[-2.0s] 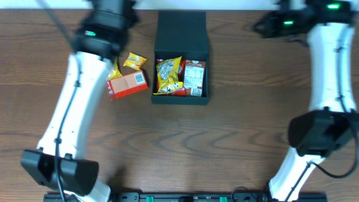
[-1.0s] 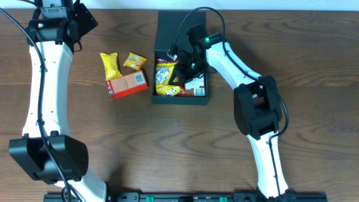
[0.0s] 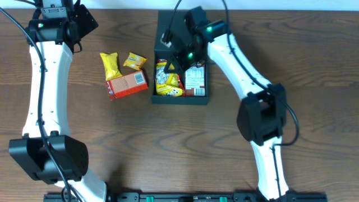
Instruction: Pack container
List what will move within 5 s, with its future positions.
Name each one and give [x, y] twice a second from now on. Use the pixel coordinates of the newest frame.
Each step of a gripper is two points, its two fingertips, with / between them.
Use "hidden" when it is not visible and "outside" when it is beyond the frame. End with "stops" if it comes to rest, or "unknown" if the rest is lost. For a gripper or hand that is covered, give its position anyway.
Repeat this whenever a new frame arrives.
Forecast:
red carton with barcode: [127, 85] [127, 85] [127, 85] [127, 85] [127, 85] [127, 85] [128, 86] [134, 75] [160, 54] [199, 65] [199, 74]
robot's left gripper: [59, 36]/[85, 20] [60, 39]/[87, 26] [80, 58]/[108, 54] [108, 60]/[134, 62] [116, 67]/[132, 85] [122, 72]/[133, 91] [125, 80]/[131, 89] [132, 75]/[140, 82] [152, 51]/[164, 50] [197, 63]/[209, 63] [194, 72]/[205, 71]
robot's right gripper: [165, 72]/[165, 72] [170, 81]/[170, 81] [181, 43]/[181, 43] [220, 24]/[238, 20] [228, 25]/[247, 22] [227, 27]/[247, 23] [227, 27]/[247, 23] [228, 26]/[247, 22] [236, 24]/[256, 21] [277, 21]/[298, 25] [279, 21]/[300, 26]

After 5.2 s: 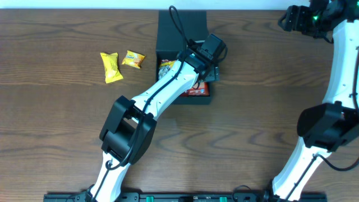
robot's left gripper: [188, 73]/[211, 72] [150, 36]/[178, 31] [90, 35]/[115, 23] [88, 34]/[115, 24] [92, 40]/[118, 32] [108, 56]/[132, 51] [118, 51]/[141, 53] [123, 54]/[144, 59] [123, 57]/[145, 63] [128, 59]/[140, 62] [134, 38]/[148, 41]
robot's right gripper: [279, 22]/[300, 27] [280, 30]/[280, 30] [202, 61]/[202, 61] [195, 78]/[195, 78] [194, 59]/[194, 59] [209, 41]/[227, 36] [209, 40]/[228, 35] [209, 42]/[228, 36] [209, 42]/[228, 37] [209, 42]/[228, 37] [228, 37]/[248, 34]

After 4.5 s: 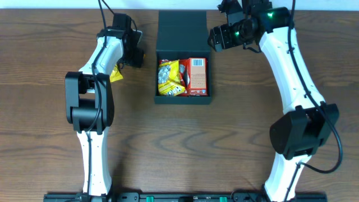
small yellow-orange snack packet: [134, 59] hidden hidden hidden hidden hidden [164, 58] stops
robot's left gripper: [128, 59]/[140, 62] [137, 36]/[151, 40] [164, 50]/[177, 52] [161, 65]/[176, 65] [159, 67]/[181, 67] [158, 59]/[182, 59] [153, 39]/[180, 39] [102, 41]/[128, 35] [75, 45]/[99, 34] stops
robot's right gripper: [209, 42]/[229, 37] [229, 37]/[249, 35] [231, 39]/[252, 37] [231, 40]/[252, 37] [231, 40]/[252, 38] [231, 40]/[252, 38] [232, 39]/[251, 37] [229, 32]/[229, 32] [171, 44]/[171, 44] [163, 54]/[163, 54] [165, 59]/[165, 59]

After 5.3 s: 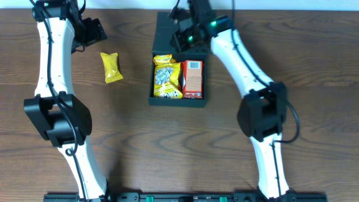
long yellow snack packet: [112, 67] [112, 67] [112, 67] [112, 67] [111, 67] [114, 60] [148, 61] [163, 70] [162, 70] [161, 72] [160, 75]
robot's left gripper: [76, 49]/[101, 39] [89, 70]/[112, 62] [104, 68]/[126, 61] [101, 70]/[122, 64] [106, 70]/[115, 67] [110, 58]/[117, 57] [153, 60]/[160, 59] [163, 69]/[170, 69] [156, 64]/[170, 65] [156, 69]/[166, 70] [156, 79]/[160, 79]
robot's right gripper: [172, 42]/[172, 42] [212, 16]/[212, 16] [213, 15]/[213, 15] [213, 15]/[213, 15] [214, 15]/[214, 15] [242, 13]/[242, 13] [253, 16]/[253, 16] [253, 18]/[253, 18] stops

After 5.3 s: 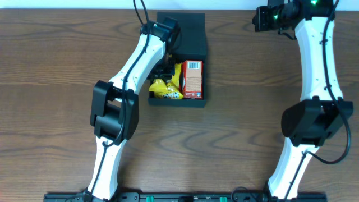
robot's left gripper: [154, 80]/[164, 80] [155, 71]/[167, 71] [162, 72]/[162, 72] [162, 74]/[163, 74] [157, 65]/[158, 65] [156, 71]/[157, 71] [141, 35]/[141, 35] [139, 46]/[140, 46] [148, 49]/[148, 48] [149, 46]/[149, 45] [149, 37]/[150, 37]
robot's right gripper: [253, 21]/[253, 21] [253, 21]/[253, 21] [253, 21]/[253, 21] [253, 21]/[253, 21] [253, 21]/[253, 21] [253, 21]/[253, 21] [245, 17]/[245, 17] [216, 47]/[216, 47] [207, 49]/[207, 49] [199, 44]/[199, 44] [197, 39]/[197, 39]

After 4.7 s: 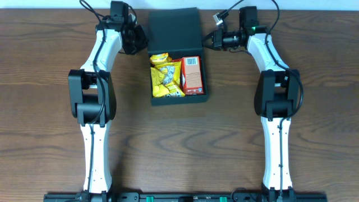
dark green box with hinged lid: [177, 57] [178, 54] [178, 54] [179, 53] [178, 61] [176, 77] [176, 84] stops
red carton with barcode: [192, 75] [192, 80] [191, 85] [191, 85] [191, 85] [191, 85] hidden hidden hidden hidden hidden
robot's left gripper: [148, 43]/[149, 43] [152, 35]/[153, 35] [156, 16]/[156, 16] outside [164, 4]/[164, 4] [164, 16]/[164, 16] [155, 25]/[156, 26] [152, 31]/[153, 31] [164, 47]/[164, 47] [169, 71]/[169, 71] [169, 73]/[169, 73]
robot's right gripper: [198, 42]/[198, 42] [196, 36]/[196, 36] [196, 23]/[196, 23] [197, 14]/[197, 14] [189, 17]/[189, 17] [188, 5]/[188, 5] outside [226, 28]/[226, 28] [245, 42]/[245, 42] [207, 82]/[207, 82] [204, 78]/[204, 78]

